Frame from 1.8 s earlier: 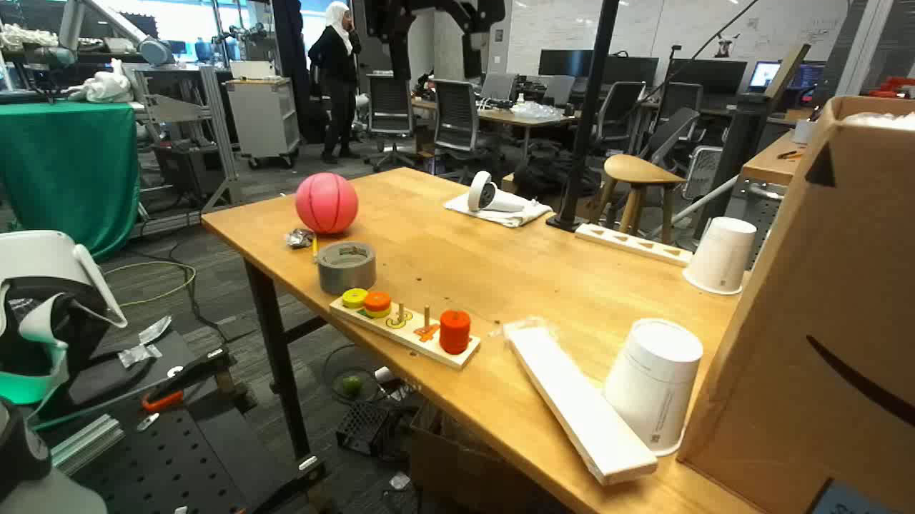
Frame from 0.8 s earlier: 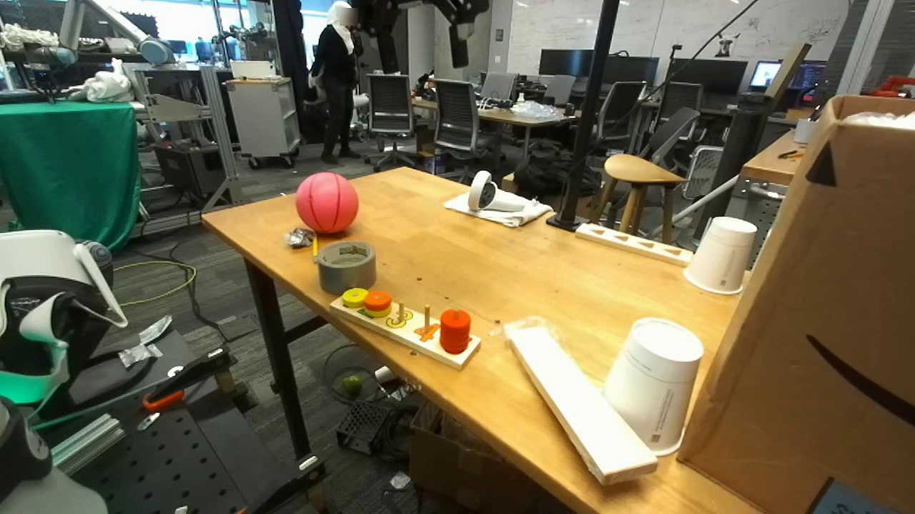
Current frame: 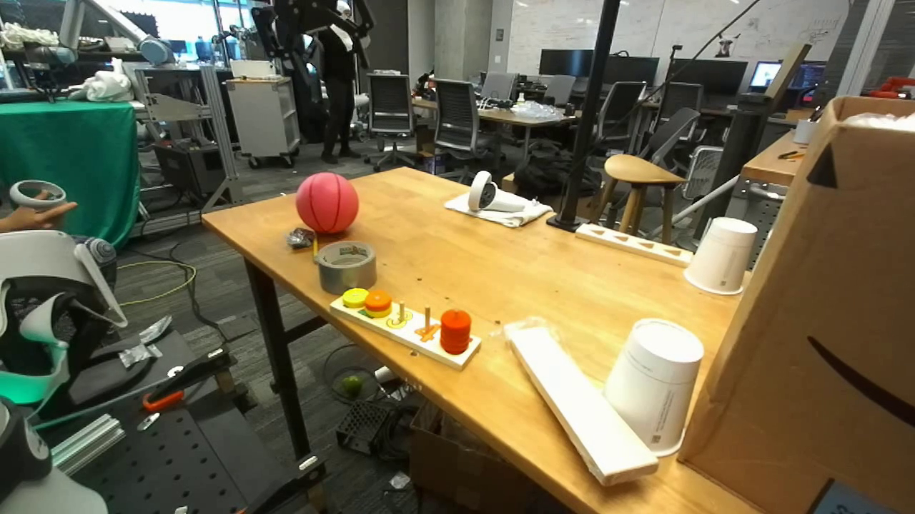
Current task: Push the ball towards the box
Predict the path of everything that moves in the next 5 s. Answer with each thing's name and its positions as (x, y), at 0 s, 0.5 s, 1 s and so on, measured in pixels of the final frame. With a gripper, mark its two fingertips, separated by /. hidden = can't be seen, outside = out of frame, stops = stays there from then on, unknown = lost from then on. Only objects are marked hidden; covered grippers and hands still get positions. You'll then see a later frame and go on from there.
pink basketball: (326, 203) (326, 203) (326, 203) (326, 203) (326, 203) (368, 209) (415, 219) (468, 240) (513, 251) (549, 251) (586, 251)
gripper: (366, 67)/(310, 84) (314, 84)/(266, 99) (297, 122)/(256, 137) (280, 151)/(248, 168) (293, 178)/(273, 196) (375, 175)/(355, 196) (453, 108)/(432, 136) (373, 114)/(343, 144) (337, 140)/(303, 169) (334, 157)/(298, 185) (333, 172)/(296, 198)

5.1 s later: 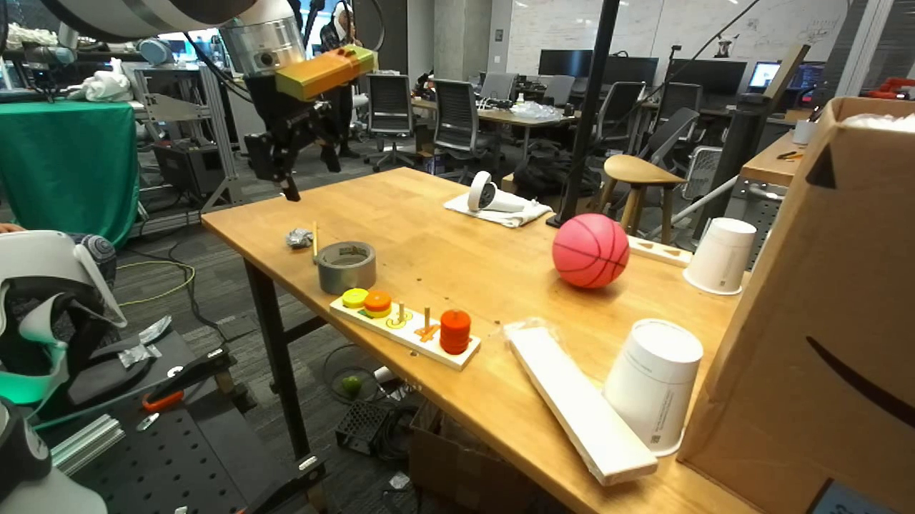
pink basketball: (590, 251) (585, 224) (568, 225) (550, 243) (549, 255) (569, 249) (591, 240) (606, 232) (588, 230) (570, 232) (566, 245)
gripper: (333, 172)/(296, 199) (352, 157)/(319, 184) (420, 155)/(393, 181) (479, 165)/(454, 191) (502, 187)/(474, 208) (510, 197)/(482, 214) (509, 214)/(483, 230) (529, 213)/(504, 230) (526, 211)/(502, 228) (505, 195)/(481, 211) (516, 199)/(490, 215)

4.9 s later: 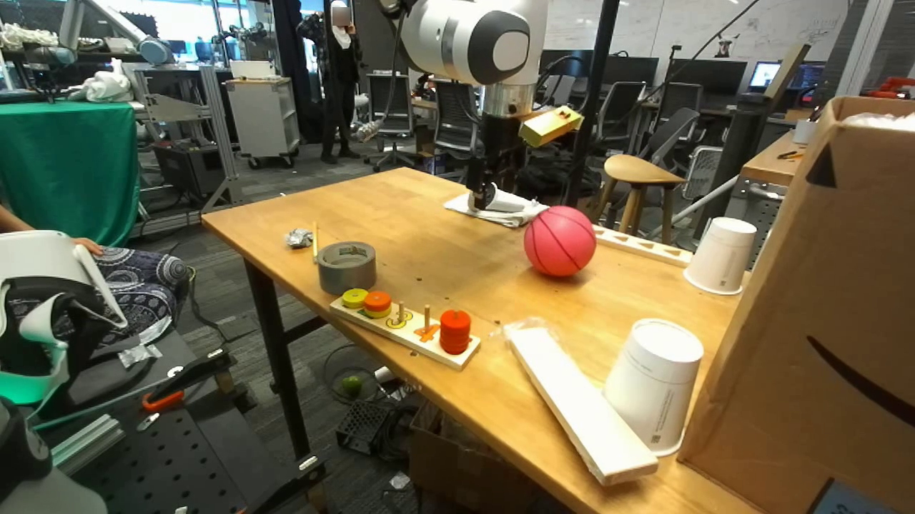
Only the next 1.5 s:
pink basketball: (559, 241) (586, 255) (671, 273) (680, 254)
gripper: (506, 194)/(481, 209) (583, 227)/(555, 245) (723, 137)/(701, 168) (669, 101)/(649, 132)

